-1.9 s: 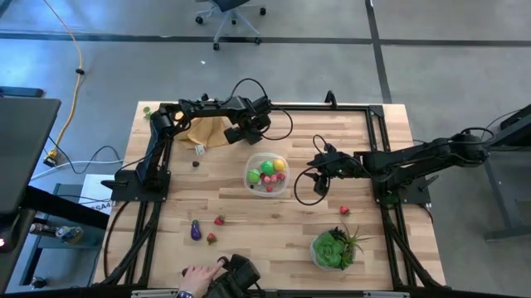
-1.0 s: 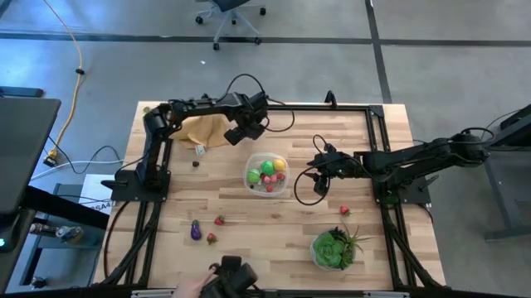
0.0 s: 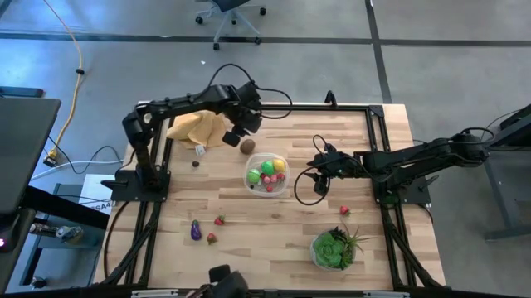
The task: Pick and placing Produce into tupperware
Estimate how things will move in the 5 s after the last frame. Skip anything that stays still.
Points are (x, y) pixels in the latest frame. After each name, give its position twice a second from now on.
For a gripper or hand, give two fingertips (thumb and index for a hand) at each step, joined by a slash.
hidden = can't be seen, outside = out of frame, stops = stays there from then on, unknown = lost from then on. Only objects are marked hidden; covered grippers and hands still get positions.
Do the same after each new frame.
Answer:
robot's left gripper: (252, 130)/(249, 135) (246, 125)/(246, 140) (246, 125)/(252, 140) (246, 128)/(255, 141) (244, 136)/(254, 147) (243, 138)/(254, 148) (245, 142)/(256, 153) (247, 141)/(254, 155) (251, 138)/(253, 154) stops

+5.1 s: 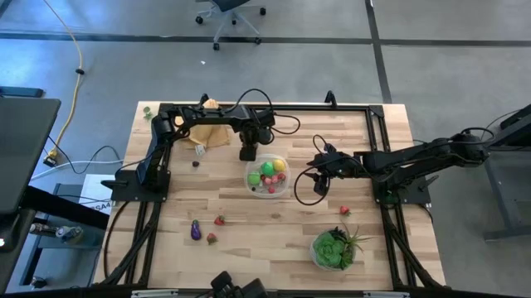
robot's left gripper: (252, 140)/(251, 152) (252, 140)/(251, 151) (251, 140)/(250, 150) (250, 138)/(250, 149) (249, 131)/(249, 142) (257, 145)/(256, 157) (263, 156)/(262, 168) (262, 157)/(261, 169) (262, 159)/(261, 171) (262, 158)/(260, 173) (257, 139)/(257, 151)

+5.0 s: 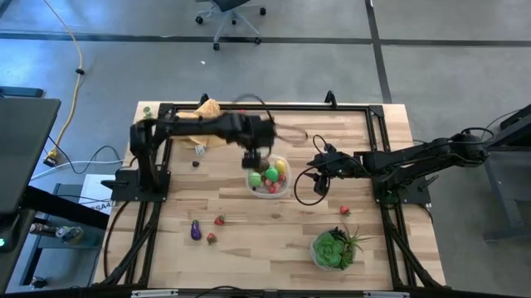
hand on the left: outside (224, 292)/(217, 282) (228, 274)/(215, 268) (227, 273)/(214, 267) (228, 272)/(215, 267) (229, 272)/(215, 267) (229, 272)/(215, 267) (228, 272)/(215, 267) (226, 274)/(213, 269) (226, 281)/(213, 276) (228, 292)/(215, 287)
hand on the right: outside (230, 295)/(236, 291) (233, 272)/(242, 269) (231, 272)/(241, 268) (233, 270)/(241, 267) (233, 269)/(240, 266) (232, 269)/(239, 266) (231, 270)/(239, 268) (230, 273)/(238, 271) (230, 280)/(238, 278) (232, 293)/(240, 289)
robot's left gripper: (257, 139)/(257, 151) (241, 106)/(246, 116) (241, 108)/(249, 114) (237, 110)/(245, 116) (238, 111)/(247, 117) (239, 110)/(246, 115) (241, 111)/(245, 114) (241, 111)/(245, 114) (243, 114)/(246, 116) stops

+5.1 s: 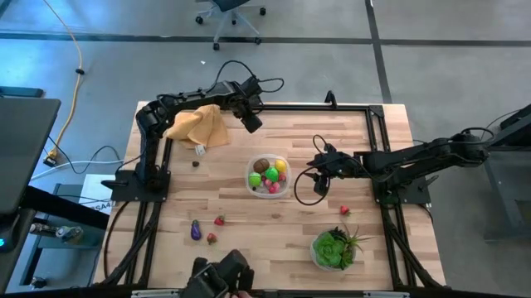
robot's left gripper: (246, 116)/(249, 119) (248, 122)/(250, 126) (252, 136)/(253, 141) (258, 150)/(258, 156) (258, 162)/(258, 167) (259, 167)/(259, 173) (259, 168)/(259, 173) (260, 168)/(260, 173) (260, 169)/(260, 174) stops

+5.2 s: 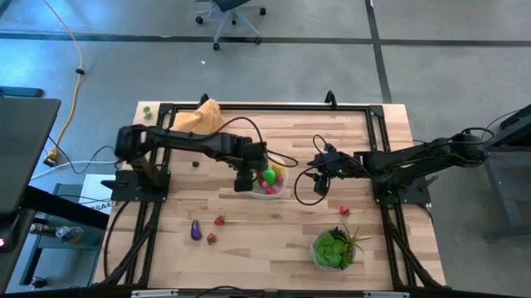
robot's left gripper: (251, 165)/(251, 173) (228, 160)/(229, 169) (204, 157)/(208, 164) (190, 155)/(196, 162) (192, 158)/(198, 166) (192, 158)/(198, 167) (194, 158)/(199, 167) (195, 160)/(199, 166) (198, 161)/(200, 164) (198, 160)/(200, 163) (192, 158)/(198, 166)

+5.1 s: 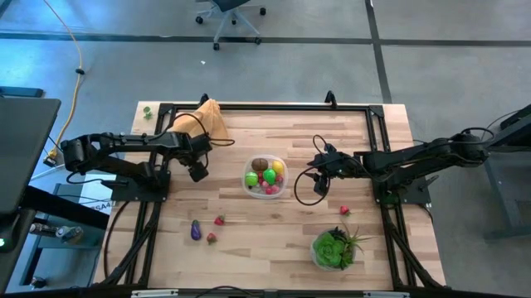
robot's left gripper: (192, 158)/(197, 167) (191, 159)/(197, 168) (192, 160)/(197, 167) (192, 162)/(196, 168) (192, 163)/(196, 167) (195, 159)/(199, 163) (209, 153)/(212, 157) (240, 152)/(241, 158) (254, 164)/(255, 170) (260, 168)/(261, 174) (260, 168)/(260, 174)

